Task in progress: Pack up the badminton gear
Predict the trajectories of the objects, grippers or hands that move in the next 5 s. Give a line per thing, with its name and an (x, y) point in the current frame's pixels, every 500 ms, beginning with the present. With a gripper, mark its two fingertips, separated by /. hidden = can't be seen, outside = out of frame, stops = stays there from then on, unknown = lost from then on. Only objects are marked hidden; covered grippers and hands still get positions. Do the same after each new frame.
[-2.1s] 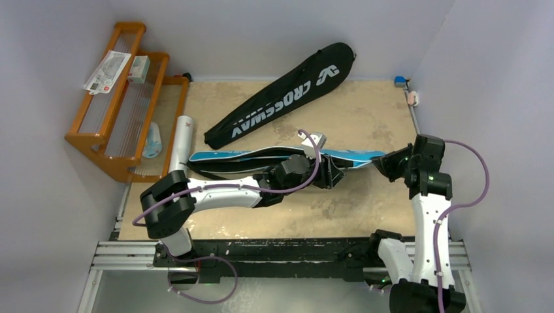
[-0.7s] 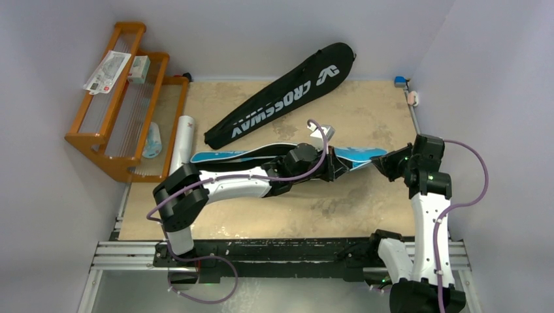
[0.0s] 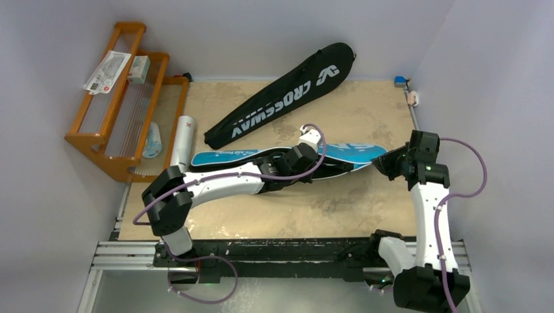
left gripper: (315, 175)/(312, 172) (325, 181)/(321, 176) (341, 191)/(338, 183) (343, 181)/(341, 171) (345, 171)/(344, 159) (342, 169)/(343, 158) (339, 167)/(341, 158) (339, 164)/(338, 156) (332, 163)/(329, 159) (331, 166)/(328, 161) (334, 169)/(332, 163)

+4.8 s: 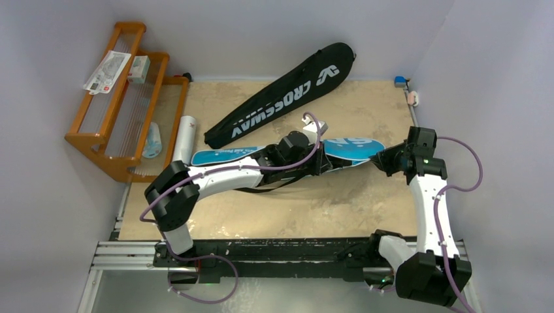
blue racket bag: (295, 157) (296, 158) (295, 158) (295, 158) (295, 158) (294, 158) (292, 158) (295, 158) (301, 157) (310, 155) (318, 154)
left gripper: (332, 168)/(330, 162) (338, 171)/(335, 164) (338, 166)/(336, 160) (339, 161)/(337, 156) (343, 161)/(340, 156) (346, 162)/(343, 156) (342, 161)/(339, 156) (323, 167)/(321, 163) (289, 171)/(286, 167) (249, 169)/(247, 165) (224, 170)/(223, 165)
right gripper: (371, 160)/(372, 156) (371, 159)/(372, 156) (371, 158)/(371, 154) (370, 157)/(371, 153) (371, 156)/(372, 153) (371, 156)/(372, 152) (369, 156)/(369, 152) (373, 158)/(374, 154) (381, 158)/(381, 154) (399, 150)/(400, 146) (409, 147)/(410, 142)

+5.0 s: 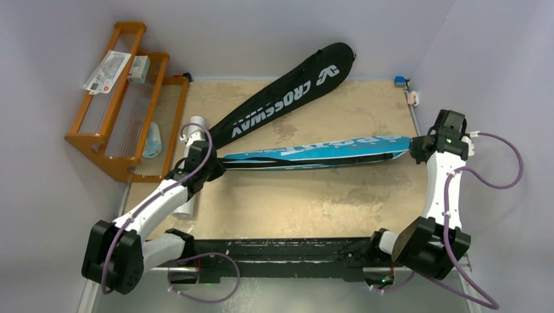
blue racket bag: (318, 154) (317, 153) (304, 133) (311, 133) stops
left gripper: (225, 169)/(223, 165) (216, 171)/(214, 167) (213, 166)/(212, 163) (216, 164)/(197, 154) (225, 157)/(201, 144) (224, 153)/(196, 145) (220, 151)/(186, 149) (215, 149)/(176, 153) (206, 149)/(165, 154) (207, 145)/(168, 145) (209, 144)/(170, 141)
right gripper: (409, 147)/(410, 143) (406, 144)/(407, 139) (390, 101)/(390, 97) (392, 114)/(388, 98) (376, 126)/(360, 107) (366, 133)/(365, 121) (361, 141)/(380, 136) (356, 146)/(394, 148) (354, 142)/(393, 142) stops

